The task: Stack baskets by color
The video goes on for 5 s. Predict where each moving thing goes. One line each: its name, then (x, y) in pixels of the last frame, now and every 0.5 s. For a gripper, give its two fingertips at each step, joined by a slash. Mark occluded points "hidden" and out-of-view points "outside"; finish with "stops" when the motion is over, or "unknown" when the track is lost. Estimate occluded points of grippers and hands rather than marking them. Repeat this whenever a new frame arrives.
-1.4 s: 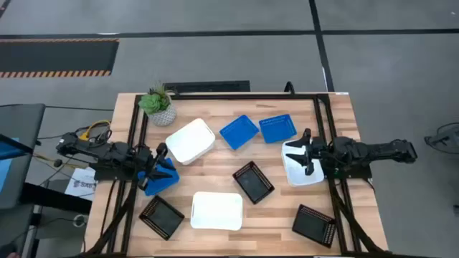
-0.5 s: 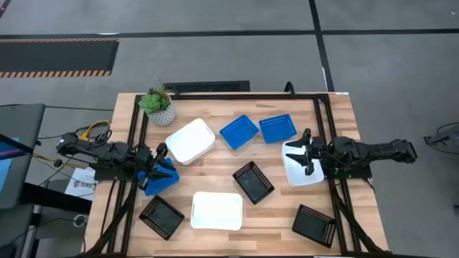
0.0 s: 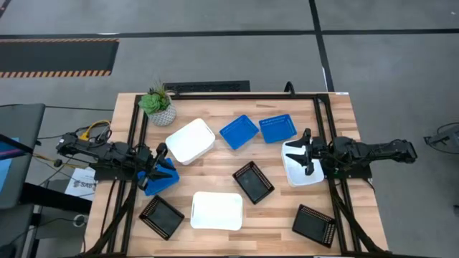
robot's left gripper: (176, 171)/(173, 176) (176, 171)/(173, 176) (176, 171)/(173, 176) (176, 171)/(173, 176) (177, 168)/(175, 173) (178, 160)/(177, 166) (178, 159)/(176, 164) (178, 151)/(178, 156) (171, 142)/(170, 148) (167, 133)/(164, 142) (176, 141)/(177, 150)
robot's right gripper: (285, 155)/(285, 144) (285, 155)/(285, 144) (285, 155)/(285, 144) (285, 155)/(285, 144) (285, 155)/(285, 144) (285, 155)/(285, 144) (285, 152)/(285, 143) (285, 147)/(286, 139) (297, 137)/(295, 128) (307, 125)/(307, 114) (293, 137)/(299, 130)

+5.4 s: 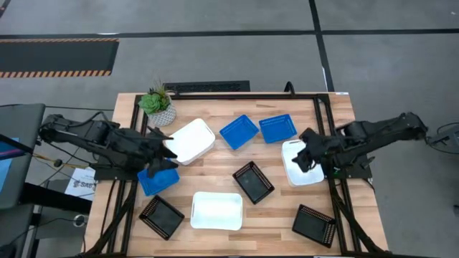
white plastic basket: (302, 163) (302, 163) (302, 163) (302, 163) (303, 162) (304, 160) (306, 159) (271, 128) (236, 119) (208, 130) (192, 136)
blue plastic basket: (278, 128) (278, 128) (278, 128) (278, 128) (276, 126) (274, 122) (272, 118) stops
robot's left gripper: (177, 157)/(178, 165) (175, 156)/(177, 165) (175, 150)/(178, 159) (176, 151)/(180, 159) (178, 152)/(182, 161) (177, 152)/(181, 161) (177, 152)/(181, 161) (174, 148)/(177, 156) (155, 120)/(158, 128) (147, 112)/(150, 120) (147, 113)/(150, 120)
robot's right gripper: (291, 162)/(297, 156) (296, 180)/(301, 173) (288, 160)/(295, 154) (289, 163)/(297, 157) (285, 166)/(293, 161) (285, 162)/(286, 161) (287, 163)/(287, 163) (261, 140)/(261, 140) (213, 131)/(213, 131) (192, 146)/(192, 145) (196, 149)/(196, 149)

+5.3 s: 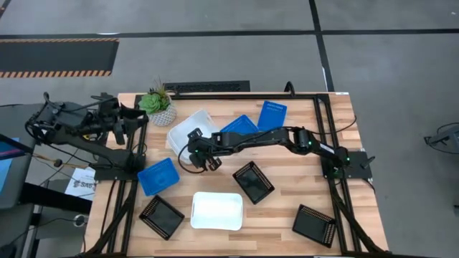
robot's right gripper: (197, 150)/(197, 150) (200, 150)/(200, 149) (201, 150)/(199, 147) (203, 149)/(198, 142) (214, 143)/(211, 132) (241, 173)/(240, 160) (221, 207)/(219, 194) (227, 220)/(225, 208) (227, 230)/(226, 218) (225, 239)/(224, 227) (223, 226)/(222, 224)

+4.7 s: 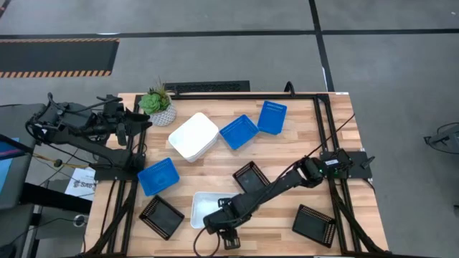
white plastic basket: (217, 211) (214, 206) (216, 187) (212, 155) (204, 130) (198, 130) (195, 132) stops
robot's right gripper: (225, 236)/(223, 225) (222, 223)/(222, 222) (224, 212)/(224, 212) (225, 169)/(225, 169) (216, 138)/(216, 138) (213, 140)/(213, 140) (208, 138)/(208, 138) (208, 141)/(208, 141) stops

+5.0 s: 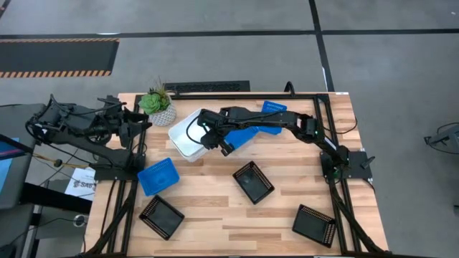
blue plastic basket: (158, 177) (158, 177) (158, 177) (158, 177) (158, 177) (158, 177) (158, 177) (158, 177) (156, 175) (163, 176) (170, 178)
robot's right gripper: (209, 143)/(209, 143) (212, 142)/(212, 142) (208, 143)/(206, 138) (213, 142)/(209, 134) (200, 164)/(196, 155) (176, 187)/(171, 178) (171, 191)/(167, 182) (171, 186)/(168, 178) (174, 188)/(171, 180) (174, 186)/(172, 182) (192, 188)/(191, 186)

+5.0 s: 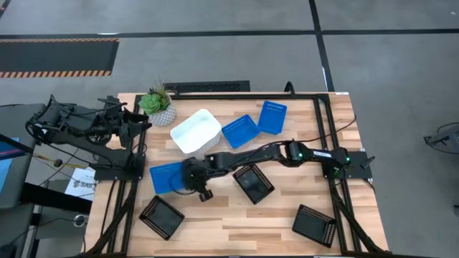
blue plastic basket: (170, 178) (173, 179) (177, 181) (177, 182) (177, 173) (213, 132) (242, 113) (244, 118) (242, 124) (240, 130) (240, 130)
robot's right gripper: (189, 188)/(189, 186) (191, 190)/(189, 186) (182, 203)/(178, 192) (187, 198)/(185, 191) (187, 189)/(187, 189) (227, 140)/(227, 139) (256, 124)/(256, 124) (249, 130)/(249, 130) (251, 133)/(251, 133) (249, 138)/(249, 137) (251, 135)/(249, 127)

